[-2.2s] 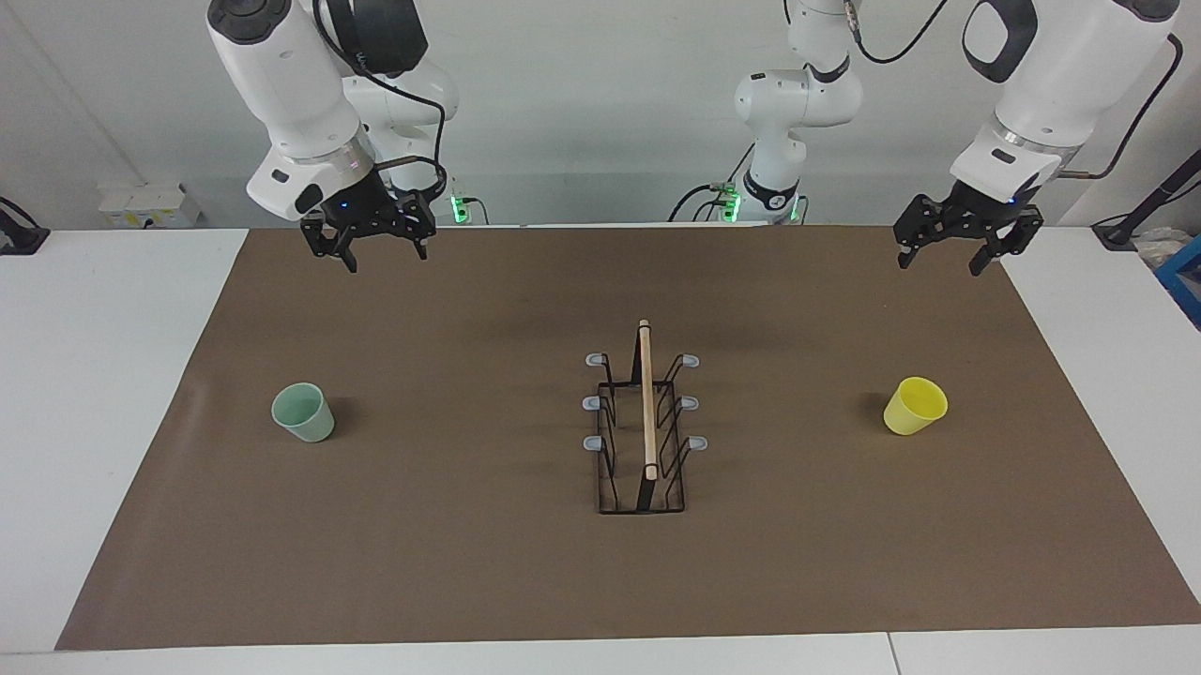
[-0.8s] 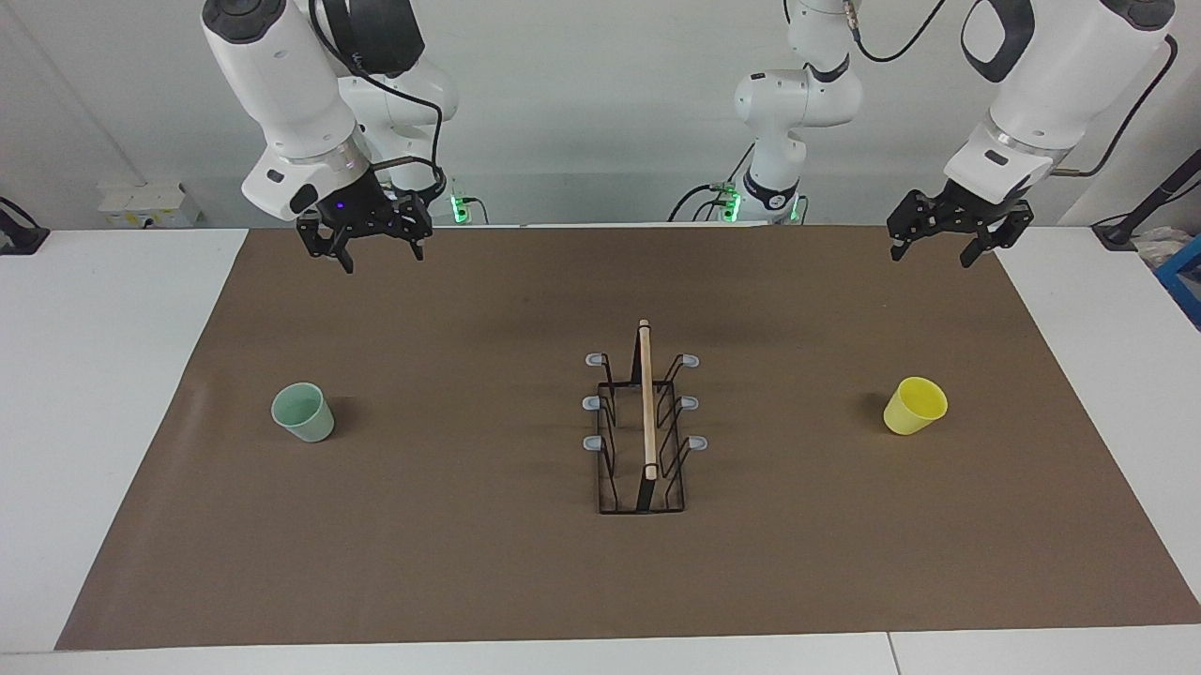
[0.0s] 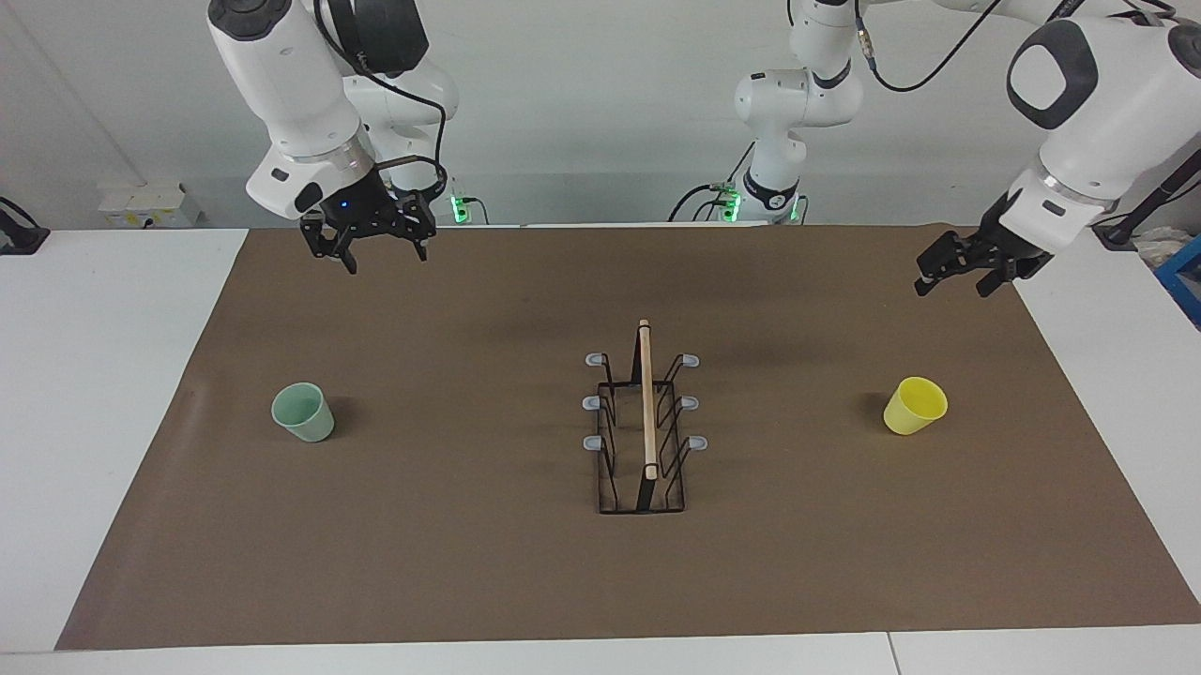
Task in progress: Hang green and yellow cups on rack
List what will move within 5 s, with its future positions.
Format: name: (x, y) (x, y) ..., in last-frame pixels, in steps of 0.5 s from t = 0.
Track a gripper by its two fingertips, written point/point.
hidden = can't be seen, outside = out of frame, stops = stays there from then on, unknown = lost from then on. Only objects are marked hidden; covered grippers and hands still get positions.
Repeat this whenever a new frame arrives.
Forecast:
yellow cup: (914, 405) (914, 405) (914, 405) (914, 405) (914, 405) (914, 405) (913, 411) (911, 419) (908, 424) (906, 428) (906, 434)
robot's left gripper: (920, 288)/(977, 288) (971, 347)/(1004, 330) (987, 409)/(996, 371) (1011, 451)/(998, 405) (1001, 452)/(977, 404) (974, 440)/(940, 396) (954, 432)/(918, 390) (935, 448)/(897, 407) (923, 458)/(885, 416) (913, 462)/(884, 432) (916, 467)/(895, 434)
robot's right gripper: (356, 269)/(420, 257) (370, 270)/(435, 258) (369, 294)/(430, 271) (307, 307)/(364, 276) (289, 336)/(327, 299) (321, 372)/(338, 330) (345, 407)/(348, 362) (355, 428)/(354, 386) (335, 436)/(331, 395) (312, 444)/(307, 404) (303, 445)/(299, 406)

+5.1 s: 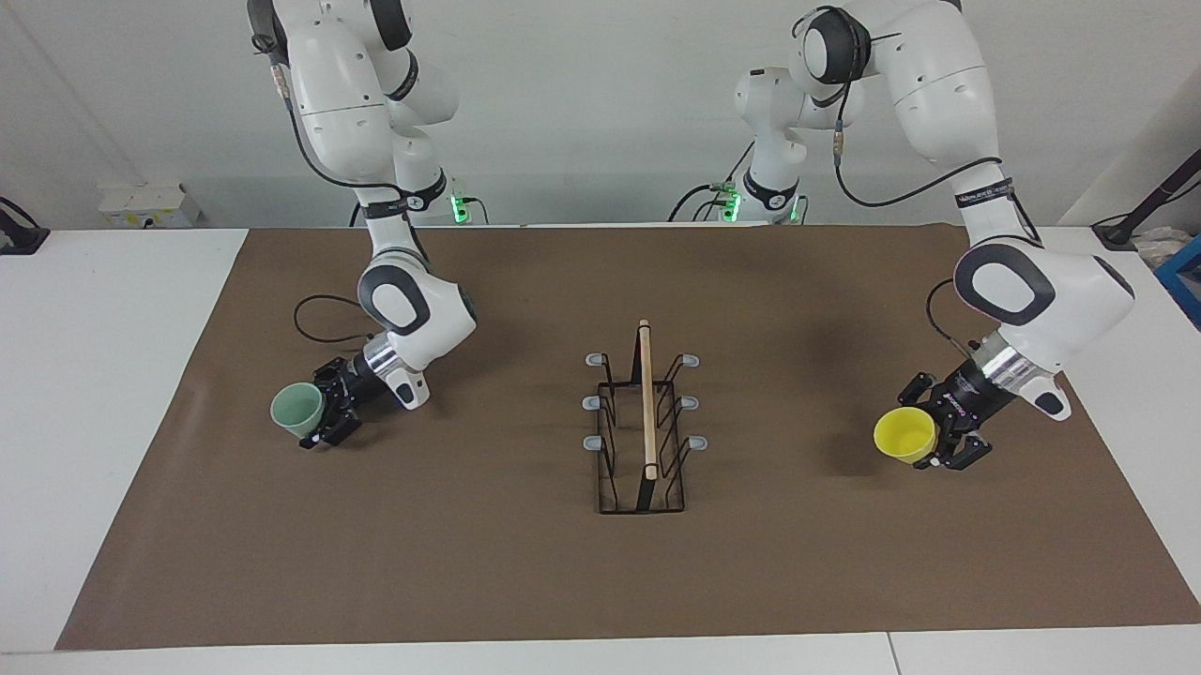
green cup: (300, 411) (297, 407) (321, 393) (351, 365) (390, 335) (442, 310) (463, 289) (447, 273) (443, 248) (471, 258) (536, 276)
yellow cup: (906, 435) (898, 412) (868, 386) (808, 374) (756, 364) (727, 355) (707, 356) (688, 362) (681, 373) stops
robot's left gripper: (916, 467)/(897, 434) (916, 450)/(910, 418) (884, 414)/(889, 383) (818, 405)/(833, 376) (757, 390)/(780, 367) (724, 382)/(749, 364) (701, 375)/(729, 360) (687, 372)/(723, 354) (683, 370)/(725, 351) (738, 384)/(792, 368) (821, 359)/(884, 355)
robot's right gripper: (304, 445)/(299, 406) (299, 441)/(296, 414) (330, 427)/(330, 399) (350, 399)/(361, 372) (383, 368)/(404, 343) (446, 342)/(471, 315) (483, 319)/(508, 288) (461, 307)/(480, 273) (460, 266)/(476, 231) (494, 275)/(510, 241) (581, 296)/(598, 262)

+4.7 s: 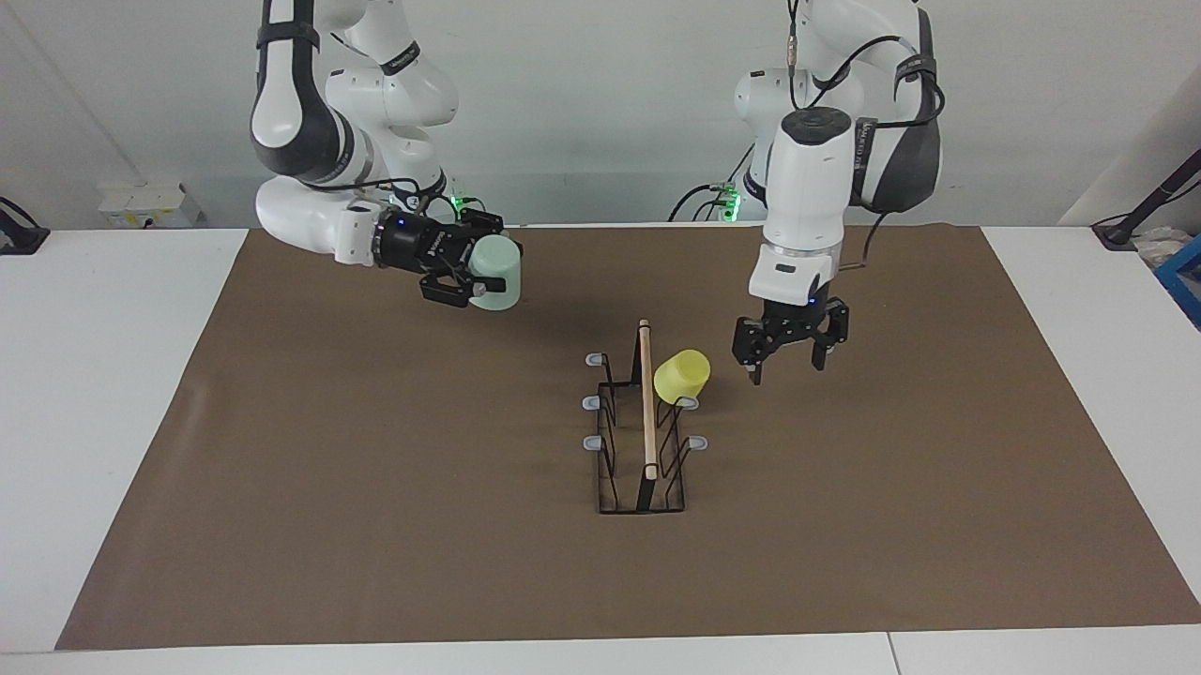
green cup: (493, 272) (571, 281) (589, 327) (600, 349) (599, 356) (595, 358) (595, 360) (602, 369) stops
robot's left gripper: (775, 375)/(835, 365) (861, 338)/(926, 341) (914, 304)/(979, 312) (933, 282)/(1000, 291) (939, 281)/(1004, 286) (930, 281)/(994, 284) (924, 272)/(988, 277) (920, 260)/(985, 265) stops
robot's right gripper: (533, 299)/(548, 265) (598, 306)/(615, 273) (604, 343)/(621, 312) (615, 368)/(630, 337) (611, 371)/(626, 342) (607, 373)/(622, 344) (598, 379)/(619, 340) (591, 383)/(615, 340) (591, 356)/(620, 313) (571, 346)/(595, 303) (530, 333)/(544, 286)

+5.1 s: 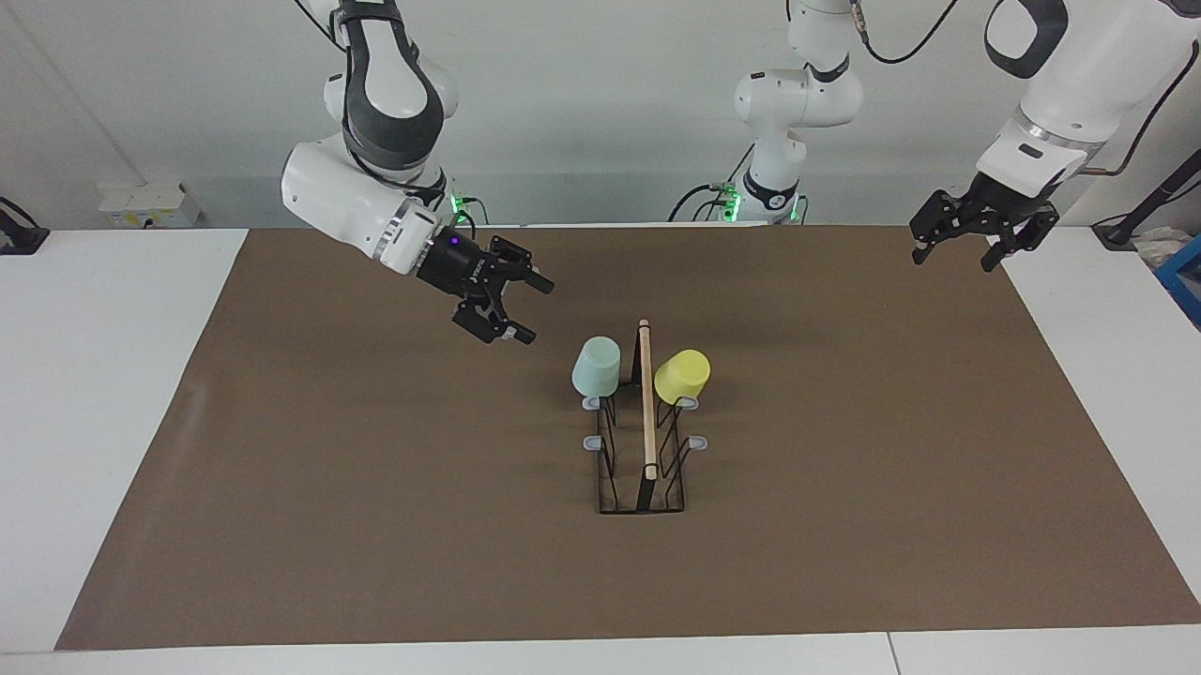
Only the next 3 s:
robot's right gripper: (521, 322)/(532, 274) (470, 314)/(486, 264) (400, 326)/(439, 281) (341, 307)/(397, 277) (348, 298)/(408, 273) (331, 296)/(393, 276) (329, 296)/(391, 277)

